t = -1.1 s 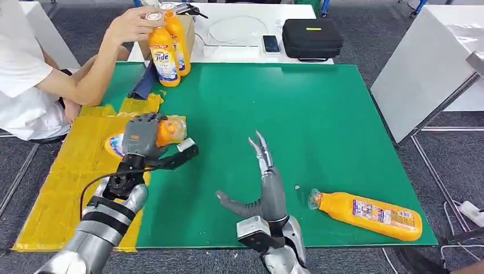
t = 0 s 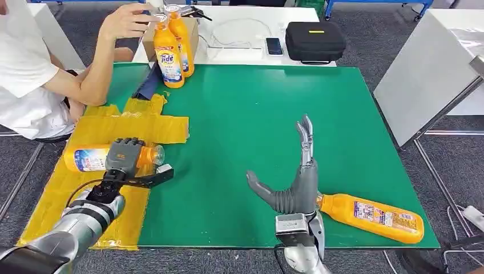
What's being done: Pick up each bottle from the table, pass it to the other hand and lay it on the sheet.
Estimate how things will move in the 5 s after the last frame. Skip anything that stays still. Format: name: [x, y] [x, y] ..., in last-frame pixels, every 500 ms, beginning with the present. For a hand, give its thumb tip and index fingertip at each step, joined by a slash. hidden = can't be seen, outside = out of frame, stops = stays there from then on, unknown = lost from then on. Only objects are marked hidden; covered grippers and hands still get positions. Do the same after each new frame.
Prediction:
orange detergent bottle: [112, 157] [126, 163] [132, 165] [134, 160] [134, 157] [141, 152] [159, 141] [189, 98] [169, 70] [162, 65] [161, 63]
orange detergent bottle: [369, 215] [369, 215] [369, 215] [369, 215] [369, 215] [371, 213] [376, 209] [378, 209] [377, 208] [374, 202] [330, 175]
left robot hand: [145, 163]/[142, 141] [158, 167]/[157, 136] [165, 170]/[165, 135] [170, 169]/[158, 128] [175, 168]/[149, 124] [184, 169]/[153, 123] [192, 166]/[161, 120] [197, 165]/[165, 119] [198, 167]/[167, 120] [202, 167]/[172, 120] [224, 188]/[209, 135]
right robot hand: [248, 173]/[298, 123] [246, 175]/[292, 125] [242, 177]/[281, 126] [241, 191]/[263, 142] [261, 214]/[265, 168] [307, 226]/[308, 182] [355, 226]/[359, 182] [380, 229]/[389, 193] [382, 229]/[389, 194] [374, 220]/[385, 191] [335, 199]/[346, 167]
human hand: [150, 10]/[159, 17] [167, 43]/[176, 55] [181, 75]/[187, 93] [185, 91]/[189, 112] [188, 115]/[186, 139] [188, 112]/[188, 133] [186, 93]/[194, 108] [166, 52]/[177, 52] [155, 23]/[164, 25] [154, 23]/[164, 26] [150, 21]/[159, 25]

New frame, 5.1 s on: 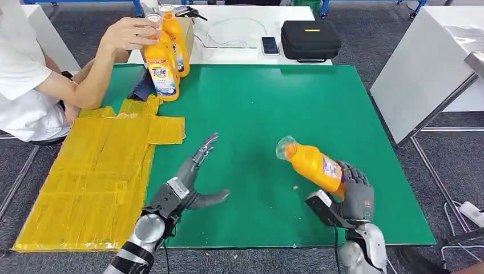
orange detergent bottle: [321, 170] [288, 155] [237, 164] [209, 169] [191, 159] [172, 150] [148, 148] [130, 152] [135, 163] [138, 158] [141, 152]
left robot hand: [228, 192]/[216, 139] [244, 207]/[239, 151] [239, 201]/[229, 144] [228, 192]/[221, 135] [207, 181]/[201, 131] [186, 170]/[181, 127] [164, 164]/[161, 128] [149, 162]/[148, 133] [154, 170]/[155, 141] [154, 174]/[154, 138] [159, 179]/[150, 140]
right robot hand: [327, 195]/[338, 163] [281, 177]/[302, 148] [237, 189]/[252, 156] [228, 199]/[236, 160] [226, 198]/[245, 155] [224, 198]/[254, 149] [250, 190]/[292, 149] [275, 182]/[326, 149] [268, 182]/[318, 146] [264, 183]/[312, 143] [261, 190]/[306, 144]
human hand: [149, 20]/[158, 24] [147, 19]/[156, 21] [144, 18]/[153, 19] [144, 18]/[153, 19] [145, 19]/[155, 20] [146, 20]/[156, 22] [145, 18]/[155, 19] stops

